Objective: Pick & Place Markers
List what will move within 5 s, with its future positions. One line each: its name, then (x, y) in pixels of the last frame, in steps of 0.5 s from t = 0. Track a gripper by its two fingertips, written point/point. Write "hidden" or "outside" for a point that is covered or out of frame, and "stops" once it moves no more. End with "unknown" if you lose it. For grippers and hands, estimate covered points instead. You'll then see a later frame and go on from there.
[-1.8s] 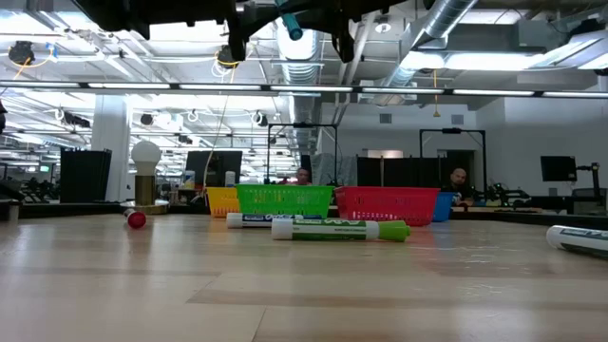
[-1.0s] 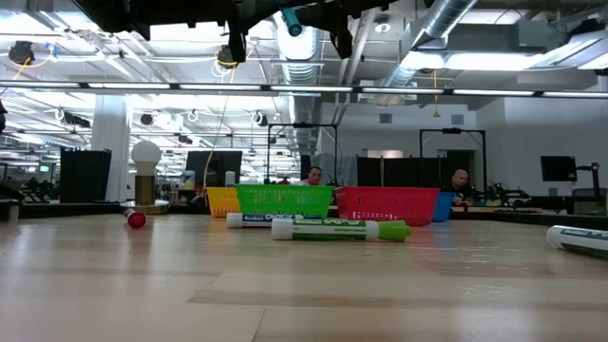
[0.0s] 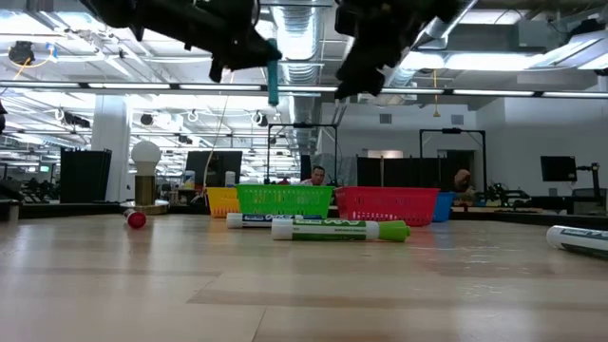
teal marker: (273, 72) (250, 116) (258, 160) (247, 178) hidden hidden hidden hidden hidden hidden hidden
robot's left gripper: (277, 60)/(280, 57) (253, 104)/(255, 102) (268, 157)/(269, 158) (257, 178)/(257, 179) (255, 194)/(255, 195) (259, 190)/(258, 193) (283, 135)/(286, 133) (262, 132)/(270, 125) (206, 184)/(221, 178) (182, 190)/(198, 187) (174, 192)/(191, 188)
robot's right gripper: (343, 83)/(340, 98) (313, 71)/(315, 82) (340, 60)/(343, 71) (376, 53)/(379, 65) (376, 52)/(379, 64) (376, 52)/(379, 65) (381, 66)/(384, 78) (394, 57)/(390, 73) (396, 49)/(391, 63) (429, 32)/(425, 45) (459, 39)/(457, 54)

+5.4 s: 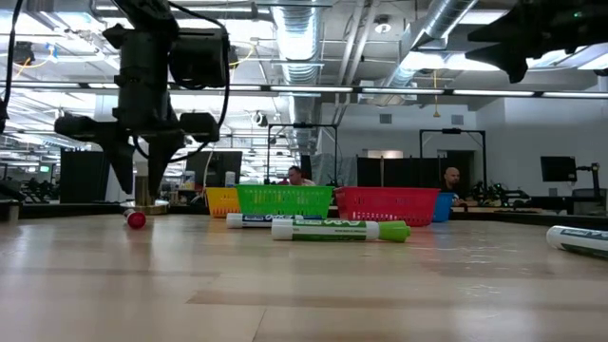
red marker: (134, 219) (138, 219) (137, 219) (135, 218) (142, 200) (168, 164) (203, 147) (239, 147) (276, 146) (289, 155) (287, 168)
robot's left gripper: (130, 195)/(150, 195) (129, 219)/(151, 217) (116, 232)/(133, 231) (124, 231)/(135, 230) (141, 211)/(150, 209) (166, 168)/(174, 164) (218, 127)/(224, 123) (277, 108)/(281, 104) (283, 140)/(285, 139) (289, 175)/(291, 175) (283, 179)/(284, 179)
robot's right gripper: (466, 41)/(464, 56) (466, 47)/(464, 62) (467, 50)/(465, 65) (468, 59)/(469, 72) (495, 39)/(496, 57) (468, 75)/(468, 93) (469, 68)/(464, 89) (470, 65)/(465, 86) (472, 60)/(467, 82) stops

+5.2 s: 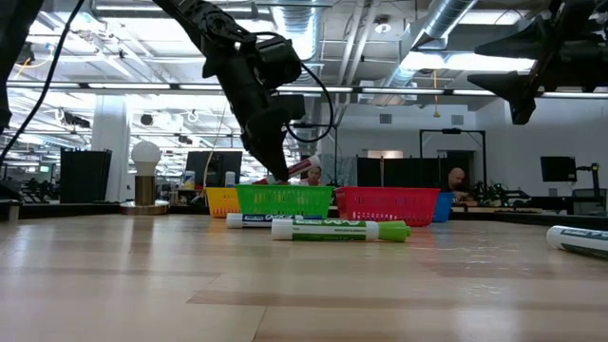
robot's left gripper: (283, 180)/(284, 179) (284, 179)/(285, 179) (284, 180)/(285, 179) (281, 193)/(282, 193) (282, 196)/(283, 197) (289, 159)/(293, 156) (295, 84)/(297, 69) (181, 97)/(216, 73) outside/(21, 80) outside/(70, 182) outside/(80, 146)
robot's right gripper: (473, 56)/(467, 78) (473, 57)/(467, 79) (473, 56)/(467, 78) (473, 56)/(467, 78) (473, 55)/(467, 78) (473, 55)/(467, 78) (473, 56)/(467, 78) (472, 63)/(467, 84) (472, 64)/(467, 85) (472, 65)/(467, 87) (472, 71)/(467, 93)

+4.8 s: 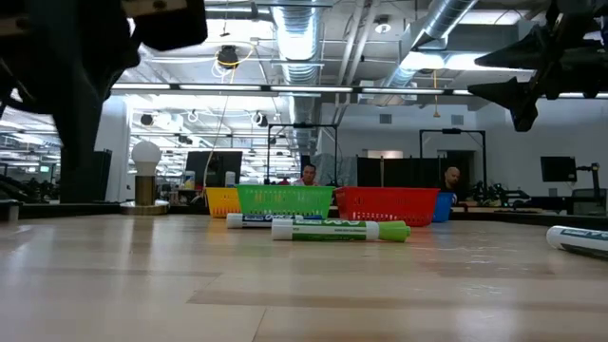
pink marker: hidden hidden hidden hidden (13, 258) (135, 236) (194, 105) (257, 48) (278, 50) (291, 66) (294, 100)
robot's left gripper: outside/(78, 167) outside/(10, 138) outside outside outside (125, 252)/(147, 242) (190, 122)/(204, 112) (252, 64)/(259, 57) (272, 66)/(277, 62) (279, 79)/(282, 77) (288, 133)/(290, 132)

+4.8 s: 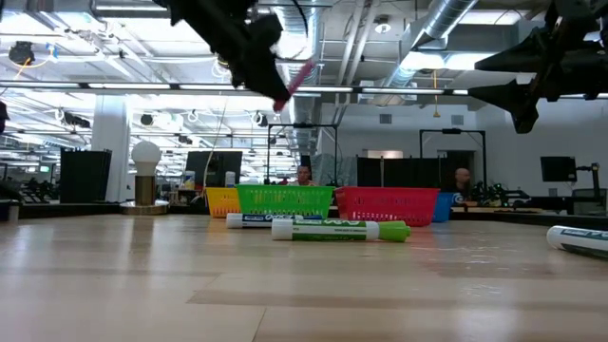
pink marker: (295, 83) (293, 126) (290, 169) (291, 183) hidden hidden hidden hidden hidden hidden hidden
blue marker: (275, 220) (275, 220) (275, 220) (275, 220) (275, 220) (275, 220) (275, 220) (275, 220) (269, 221) (264, 217) (266, 200)
robot's left gripper: (285, 100)/(287, 98) (275, 173)/(276, 174) (272, 187)/(272, 188) (272, 198)/(272, 199) (272, 198)/(272, 199) (287, 133)/(288, 130) (296, 141)/(295, 139) (288, 200)/(290, 201) (277, 216)/(279, 217) (263, 231)/(263, 231) (278, 159)/(279, 157)

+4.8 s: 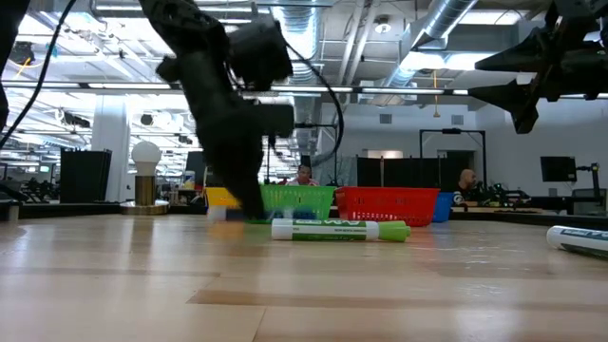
blue marker: (260, 214) (275, 179) (289, 145) hidden hidden hidden hidden hidden hidden hidden hidden
green marker: (340, 230) (340, 230) (340, 230) (340, 230) (340, 230) (340, 230) (340, 230) (340, 230) (339, 230) (336, 231) (331, 217)
robot's left gripper: (261, 221)/(261, 221) (279, 90)/(281, 88) (287, 125)/(289, 124) (288, 190)/(290, 190) (288, 192)/(290, 192) (291, 170)/(295, 170) (315, 74)/(317, 64) (347, 96)/(353, 80) (358, 185)/(365, 176) (337, 242)/(344, 241) (334, 247)/(338, 246)
robot's right gripper: (472, 71)/(467, 92) (472, 71)/(467, 92) (472, 71)/(467, 93) (472, 71)/(467, 92) (472, 71)/(467, 92) (472, 65)/(467, 88) (473, 54)/(467, 79) stops

